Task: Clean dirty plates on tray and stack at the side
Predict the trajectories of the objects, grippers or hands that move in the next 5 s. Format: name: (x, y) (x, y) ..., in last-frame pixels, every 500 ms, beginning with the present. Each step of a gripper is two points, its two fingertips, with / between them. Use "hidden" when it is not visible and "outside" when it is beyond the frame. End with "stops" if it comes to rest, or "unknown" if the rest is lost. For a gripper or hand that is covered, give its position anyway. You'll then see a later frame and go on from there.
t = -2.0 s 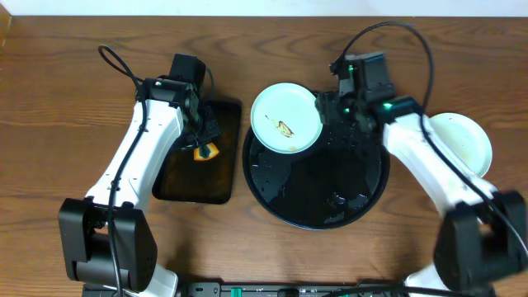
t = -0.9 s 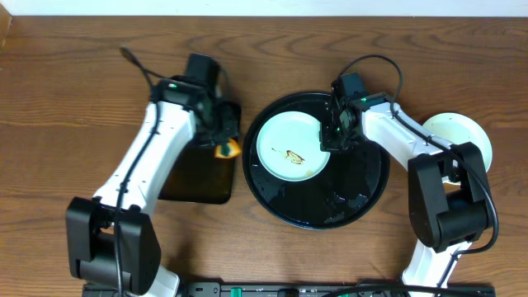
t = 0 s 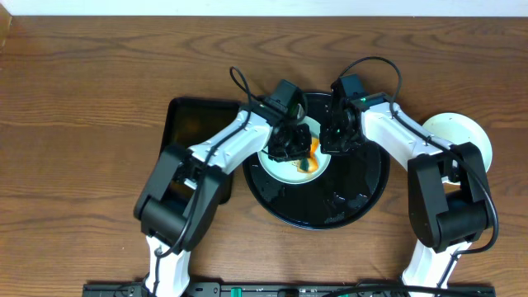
green and orange sponge: (306, 157) (301, 158) (268, 144) (243, 132) (206, 136) (205, 153) (210, 156) (209, 155) (204, 143) (190, 137) (184, 123)
robot's left gripper: (307, 155)/(308, 154) (298, 158)/(299, 157) (264, 144)/(266, 143) (236, 123)/(238, 123) (198, 129)/(200, 129) (203, 151)/(205, 151) (203, 156)/(204, 156) (207, 156)/(208, 155) (201, 136)/(202, 136) (186, 136)/(187, 136) (180, 113)/(182, 113)

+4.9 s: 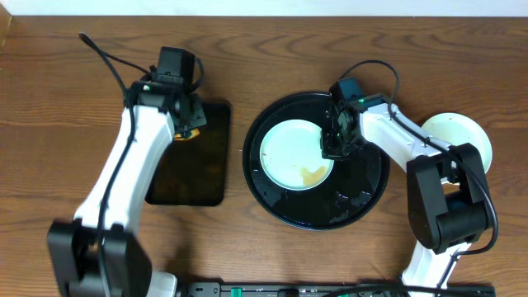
green and orange sponge: (186, 126) (181, 116) (184, 117) (203, 127) (215, 136) (266, 128) (276, 144) (270, 152) (253, 142) (221, 133) (207, 133)
robot's left gripper: (180, 118)/(182, 117) (166, 105)/(168, 104) (160, 98)/(162, 98) (199, 120)/(200, 120) (214, 133)/(216, 133) (265, 125)/(267, 125) (281, 147)/(283, 147) (266, 150)/(268, 150) (258, 128)/(260, 128) (209, 117)/(211, 117) (200, 131)/(202, 130)

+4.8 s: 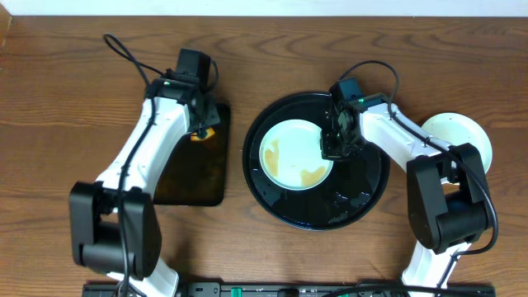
pale green dirty plate: (296, 154) (296, 154) (296, 154) (296, 154) (296, 154) (296, 154) (295, 157) (327, 135) (331, 131) (336, 127) (344, 124)
green and orange sponge: (201, 128) (217, 140) (229, 141) (226, 144) (218, 148) (214, 148) stops
black rectangular water tray: (189, 153) (193, 154) (201, 153) stops
robot's left gripper: (197, 122)/(198, 122) (214, 139)/(215, 139) (232, 135)/(234, 135) (227, 139)/(230, 139) (205, 149)/(228, 145) (197, 147)/(225, 143) stops
robot's right gripper: (332, 158)/(332, 158) (332, 158)/(332, 158) (332, 158)/(332, 158) (332, 158)/(332, 158) (332, 159)/(334, 159) (328, 160)/(335, 160) (331, 157)/(331, 157) (363, 126)/(363, 126) (380, 109)/(380, 109) (354, 110)/(354, 110) (357, 105)/(357, 105)

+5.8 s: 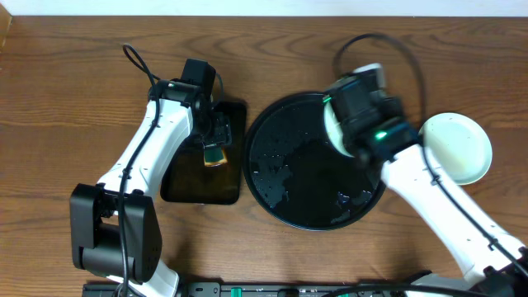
pale green dirty plate: (357, 120) (408, 128) (459, 135) (455, 148) stops
robot's left gripper: (197, 146)/(226, 142) (197, 146)/(226, 143) (197, 147)/(225, 143) (197, 147)/(226, 143) (190, 157)/(220, 155) (187, 167)/(218, 166) (176, 168)/(209, 167) (171, 169)/(205, 168) stops
robot's right gripper: (391, 104)/(391, 104) (477, 120)/(477, 120) (507, 145)/(507, 145) (478, 141)/(494, 150) (401, 136)/(438, 147) (393, 150)/(433, 158) (399, 167)/(444, 173) (404, 171)/(451, 177) (404, 171)/(451, 177) (396, 159)/(446, 157) (388, 163)/(437, 156)

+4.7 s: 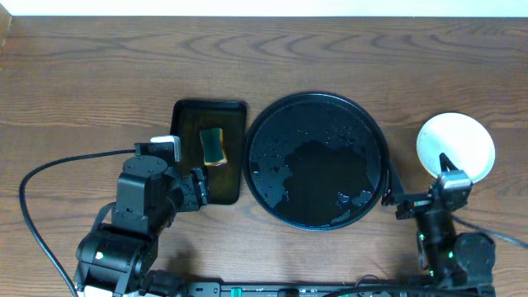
robot's left gripper: (171, 169)/(205, 169) (171, 169)/(205, 169) (171, 169)/(205, 169) (171, 169)/(205, 169) (166, 170)/(200, 169) (147, 177)/(179, 170) (144, 168)/(174, 163) (146, 171)/(178, 167) stops
robot's right gripper: (390, 160)/(440, 155) (378, 169)/(425, 162) (376, 172)/(421, 165) stops

